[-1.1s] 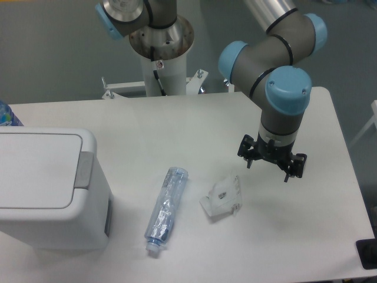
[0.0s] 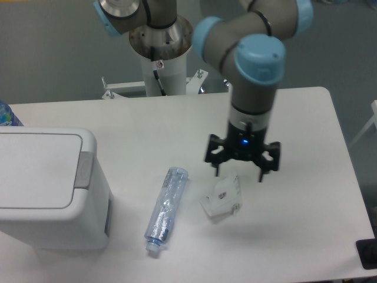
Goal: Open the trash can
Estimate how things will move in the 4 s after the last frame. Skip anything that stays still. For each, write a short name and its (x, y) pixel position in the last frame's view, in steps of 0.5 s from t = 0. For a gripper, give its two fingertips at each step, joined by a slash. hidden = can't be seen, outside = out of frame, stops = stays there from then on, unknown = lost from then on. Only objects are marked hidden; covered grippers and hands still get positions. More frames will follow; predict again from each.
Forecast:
white trash can lid: (37, 170) (37, 170) (37, 170) (37, 170) (37, 170) (35, 169) (30, 165) hidden hidden
gripper: (258, 178)/(218, 174) (184, 182)/(139, 176) (139, 181)/(93, 172) (130, 181)/(85, 173) (128, 182)/(83, 173) (128, 182)/(83, 173) (128, 182)/(83, 174) (128, 181)/(83, 172) (168, 184)/(122, 178)

